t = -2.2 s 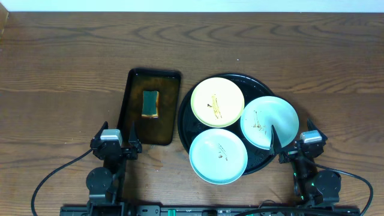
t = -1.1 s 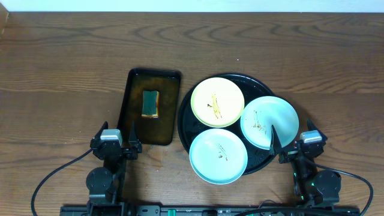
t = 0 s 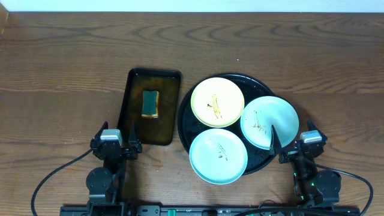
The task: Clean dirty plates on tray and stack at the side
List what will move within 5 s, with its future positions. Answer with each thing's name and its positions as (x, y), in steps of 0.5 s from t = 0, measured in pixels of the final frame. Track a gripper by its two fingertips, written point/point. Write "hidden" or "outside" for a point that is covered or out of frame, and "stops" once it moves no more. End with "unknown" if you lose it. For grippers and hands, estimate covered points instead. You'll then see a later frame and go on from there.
robot's left gripper: (107, 124)/(132, 123) (107, 124)/(132, 123) (107, 124)/(132, 123) (110, 131)/(133, 128) (112, 119)/(136, 117) (116, 107)/(140, 105) (127, 90)/(149, 90) (141, 106)/(157, 107) (142, 105)/(157, 105) (143, 104)/(154, 104) (148, 106)/(149, 106)
robot's right gripper: (273, 126)/(306, 120) (273, 126)/(306, 120) (273, 125)/(306, 121) (281, 125)/(313, 127) (277, 117)/(308, 120) (276, 113)/(307, 116) stops

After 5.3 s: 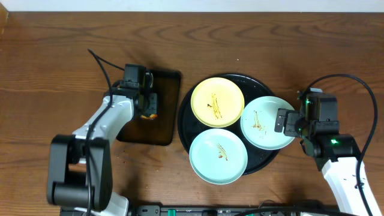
green and orange sponge: (149, 106) (148, 102) (148, 98) (148, 95) (144, 85) (143, 84) (144, 87) (160, 86) (177, 85) (219, 99) (256, 119)
robot's left gripper: (147, 105)/(148, 105) (143, 98)/(144, 98) (144, 98)/(145, 98) (143, 94)/(145, 94) (138, 85)/(139, 85) (137, 84)/(139, 84) (138, 88)/(139, 88) (151, 107)/(152, 107) (171, 88)/(172, 88) (219, 97)/(220, 97) (256, 115)/(256, 116)
robot's right gripper: (280, 114)/(312, 118) (293, 118)/(314, 124) (290, 122)/(299, 124) (291, 123)/(295, 124) stops

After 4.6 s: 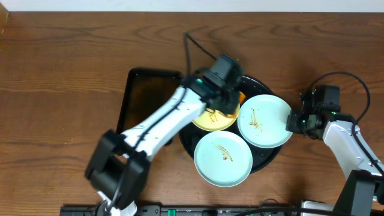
green and orange sponge: (233, 104) (265, 125) (266, 127) (256, 118) (247, 111) (239, 105) (172, 85) (154, 89) (152, 94) (150, 100) (148, 104)
pale green plate: (266, 121) (266, 121) (266, 120) (266, 119) (265, 120) (265, 122) (266, 116) (280, 103) (277, 99) (275, 94) (273, 92)
robot's left gripper: (230, 102)/(231, 102) (263, 123)/(264, 124) (263, 130)/(264, 130) (252, 106)/(253, 106) (245, 112)/(246, 113) (232, 101)/(233, 102) (167, 81)/(169, 81) (149, 85)/(150, 85) (144, 99)/(145, 99) stops
robot's right gripper: (293, 123)/(293, 123) (293, 123)/(293, 123) (293, 123)/(293, 123) (293, 123)/(293, 123) (292, 124)/(292, 124) (291, 124)/(293, 125) (293, 119)/(293, 119) (309, 103)/(309, 103) (304, 98)/(304, 98) (291, 90)/(291, 90) (294, 89)/(294, 89)

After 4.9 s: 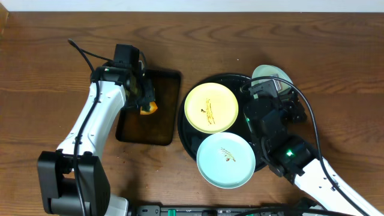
green and orange sponge: (148, 104) (148, 104) (148, 104) (148, 104) (149, 104) (159, 101) (184, 96) (202, 104) (220, 115) (222, 120) (207, 109)
pale green plate: (272, 91) (283, 94) (319, 89) (322, 93) (319, 91) stops
light blue plate: (226, 160) (226, 160) (226, 160) (226, 160) (226, 160) (226, 160) (226, 160) (228, 162) (232, 164) stops
robot's left gripper: (144, 100)/(145, 100) (144, 100)/(145, 100) (144, 100)/(145, 100) (144, 101)/(145, 100) (144, 100)/(145, 100) (153, 99)/(154, 99) (177, 93)/(179, 93) (206, 102)/(207, 102) (222, 112)/(223, 113) (221, 117)/(222, 118) (208, 106)/(209, 106)
robot's right gripper: (294, 89)/(294, 89) (312, 91)/(312, 91) (348, 103)/(348, 103) (345, 104)/(346, 105) (302, 89)/(309, 93) (240, 103)/(250, 102) (236, 111)/(244, 112) (241, 111)/(242, 111) stops

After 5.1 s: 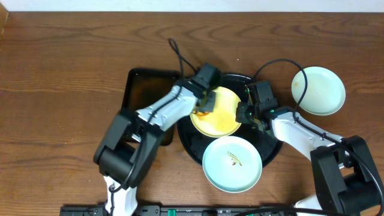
green and orange sponge: (204, 106) (199, 110) (180, 96) (158, 95) (154, 99) (152, 103) (148, 97) (150, 102) (150, 105) stops
yellow plate: (216, 112) (217, 112) (223, 105) (239, 94) (259, 81) (257, 77) (273, 77) (299, 77) (330, 86) (343, 101) (360, 116)
robot's left gripper: (200, 103)/(201, 103) (199, 102)/(200, 102) (173, 91)/(174, 91) (148, 91)/(150, 91) (153, 95)/(154, 95) (149, 104)/(150, 104) (146, 97)/(147, 97) (148, 102)/(149, 102) (148, 105)/(149, 105) (144, 104)/(145, 103) (144, 104)/(145, 104)
robot's right gripper: (242, 111)/(242, 111) (244, 110)/(244, 110) (248, 105)/(248, 105) (269, 85)/(269, 85) (276, 73)/(276, 73) (275, 68)/(275, 68) (295, 74)/(295, 74) (327, 77)/(327, 77) (364, 93)/(364, 93) (324, 88)/(334, 93) (312, 101)/(323, 106)

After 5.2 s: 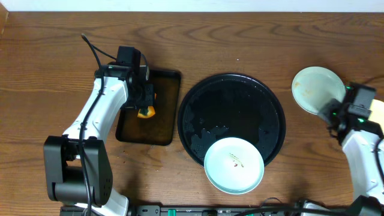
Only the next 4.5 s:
pale green plate: (319, 91) (319, 91) (319, 91) (317, 89) (315, 88) (312, 86) (312, 86) (312, 86) hidden hidden
yellow plate: (367, 122) (371, 124) (373, 125) (367, 124) (362, 117) (363, 102) (335, 75) (316, 80) (312, 84) (312, 85)
robot's right gripper: (333, 112)/(342, 120) (375, 138)/(381, 154) (373, 144)/(377, 161) (373, 154)/(373, 154) (370, 147)/(370, 147) outside (354, 91)/(354, 91) (336, 89)/(340, 94) (312, 96)/(319, 103) (259, 137)/(269, 141)

